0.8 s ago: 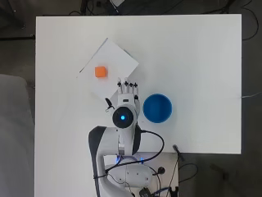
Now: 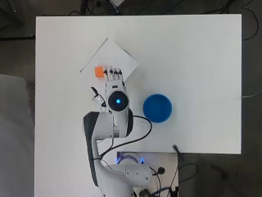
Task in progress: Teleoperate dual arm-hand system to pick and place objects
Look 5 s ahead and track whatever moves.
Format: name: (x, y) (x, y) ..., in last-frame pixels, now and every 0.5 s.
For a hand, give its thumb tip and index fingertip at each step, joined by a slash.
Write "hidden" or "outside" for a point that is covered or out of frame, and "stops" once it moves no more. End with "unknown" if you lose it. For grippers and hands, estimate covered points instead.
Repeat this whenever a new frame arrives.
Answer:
orange cube: (101, 72) (100, 72) (102, 71) (116, 67) (129, 63) (142, 66) (155, 96) (157, 107) (160, 110) stops
five-fingered robot hand: (92, 87)/(105, 66) (91, 78)/(104, 59) (93, 70)/(106, 53) (107, 65)/(118, 51) (122, 60)/(131, 49) (136, 63)/(144, 54) (148, 92)/(158, 86) (149, 103)/(159, 98) (150, 96)/(170, 84) (136, 89)/(156, 73) (118, 84)/(135, 63)

